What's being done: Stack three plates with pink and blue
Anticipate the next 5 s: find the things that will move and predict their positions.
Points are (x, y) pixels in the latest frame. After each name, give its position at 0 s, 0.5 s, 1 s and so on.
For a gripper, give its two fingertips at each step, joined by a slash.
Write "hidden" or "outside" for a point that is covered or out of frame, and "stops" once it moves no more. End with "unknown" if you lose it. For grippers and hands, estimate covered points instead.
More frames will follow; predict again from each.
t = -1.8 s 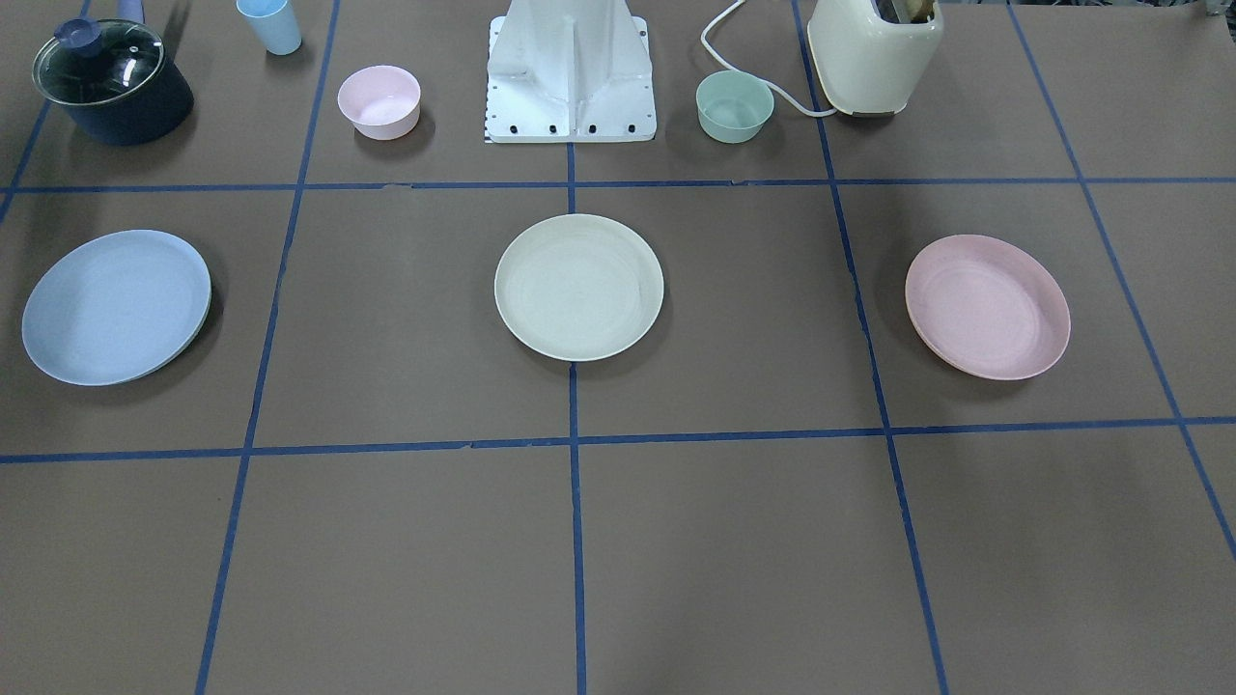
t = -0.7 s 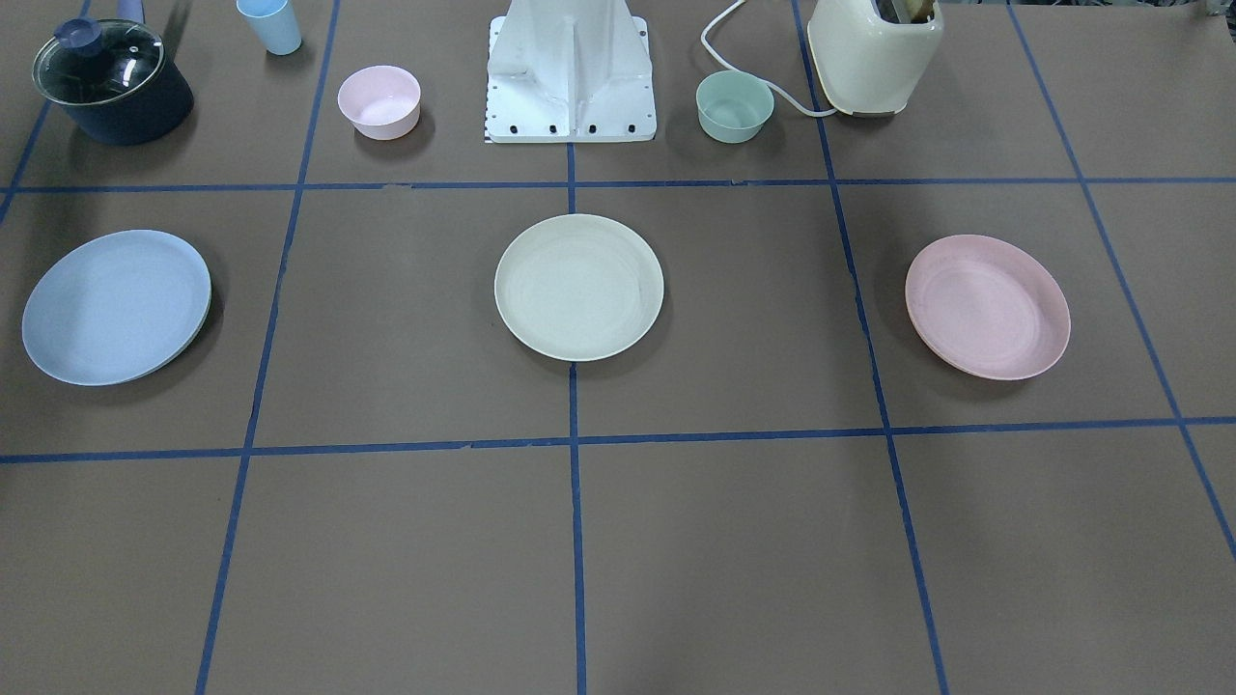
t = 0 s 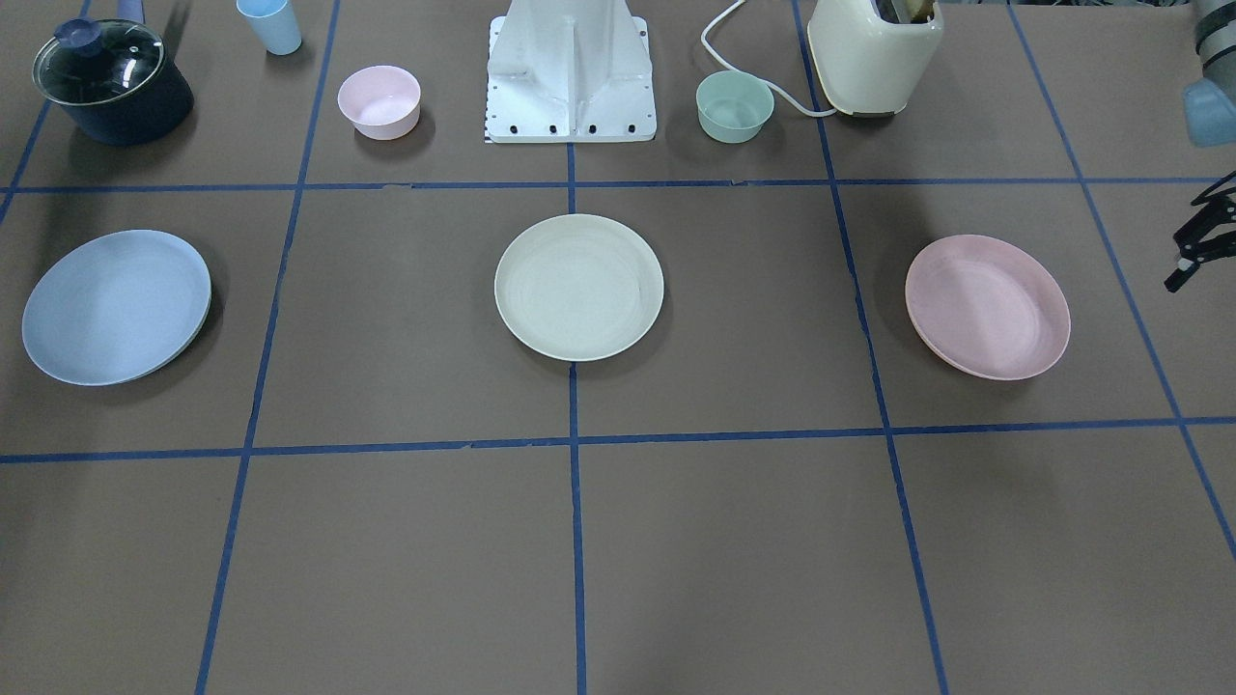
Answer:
pink plate: (987, 307) (987, 307) (987, 307) (960, 298) (924, 285) (803, 277) (653, 270) (590, 264) (577, 270) (577, 281) (577, 282)
robot's left gripper: outside/(1176, 292) (1150, 333)/(1086, 315) (1082, 333)/(1034, 321) (1039, 324)/(1034, 322) (1014, 307)/(1011, 305) (894, 306)/(891, 305) (727, 298)/(724, 296) (666, 279)/(663, 278) (668, 289)/(652, 282) (766, 292)/(709, 263) (966, 303)/(901, 263)
robot's right gripper: outside outside outside outside outside outside outside outside outside outside (55, 285)/outside

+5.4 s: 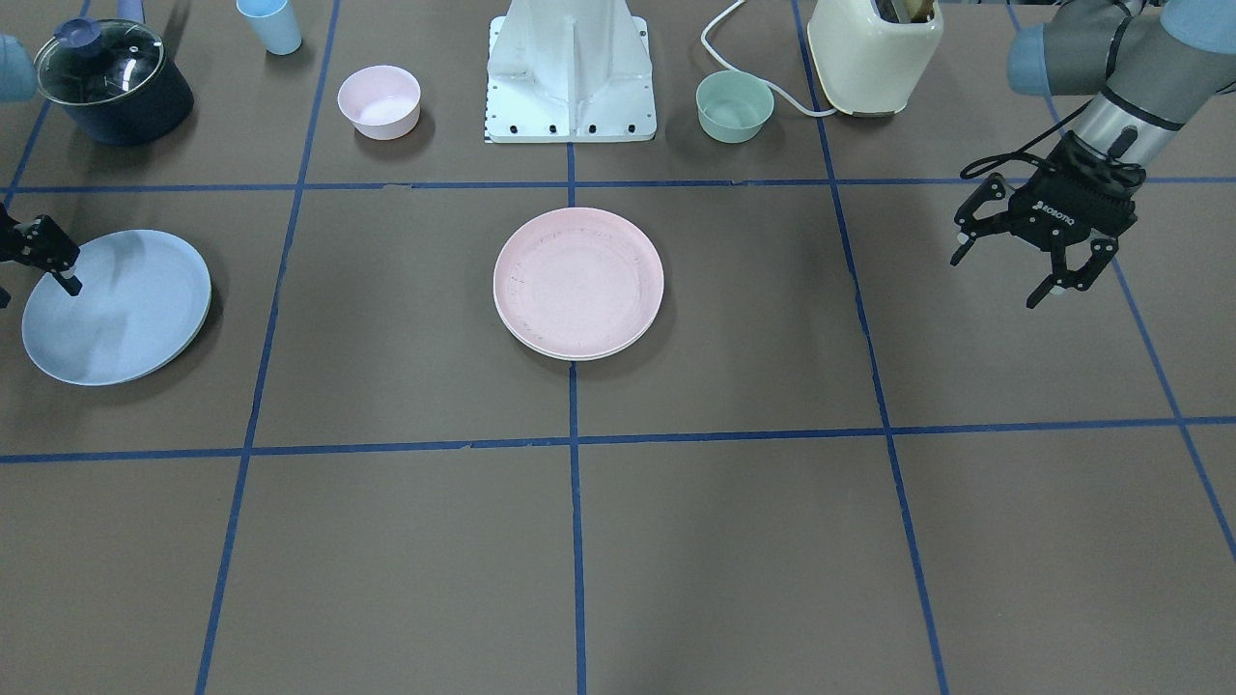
blue plate: (116, 307) (116, 307) (150, 303) (211, 299) (374, 299) (519, 279) (579, 257) (579, 264) (579, 271) stops
robot's left gripper: (1029, 304)/(959, 264) (1034, 305)/(964, 266) (1035, 306)/(965, 267) (1069, 313)/(998, 280) (1205, 299)/(1128, 266) outside/(1189, 249) outside/(1190, 248) outside/(1190, 248) outside/(1191, 248) outside/(1219, 239) outside
robot's right gripper: (80, 295)/(14, 306) (67, 304)/(26, 310) (66, 307)/(61, 308) (111, 323)/(107, 324) (259, 346)/(256, 347) (445, 282)/(442, 283) (496, 261)/(492, 262) (503, 265)/(490, 267) (476, 283)/(416, 288) (285, 340)/(196, 355) outside

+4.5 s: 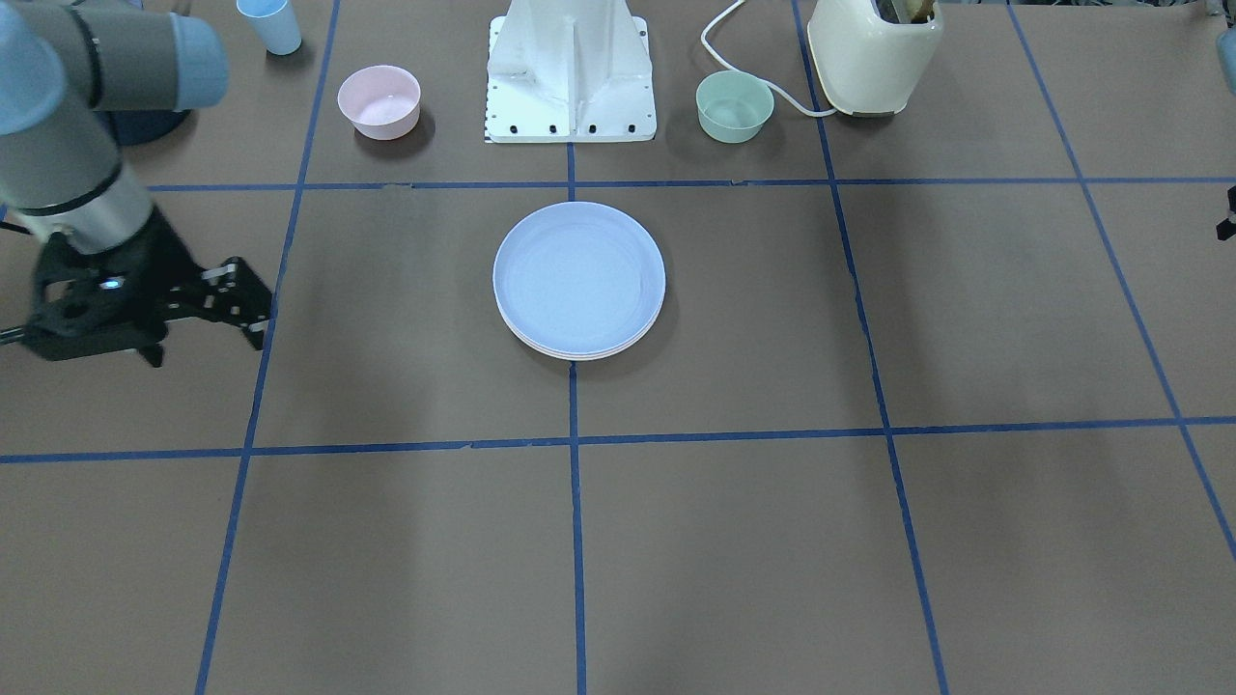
robot's left gripper: outside/(1222, 238) outside outside outside stops
robot's right gripper: (267, 343)/(176, 359) outside outside outside stops

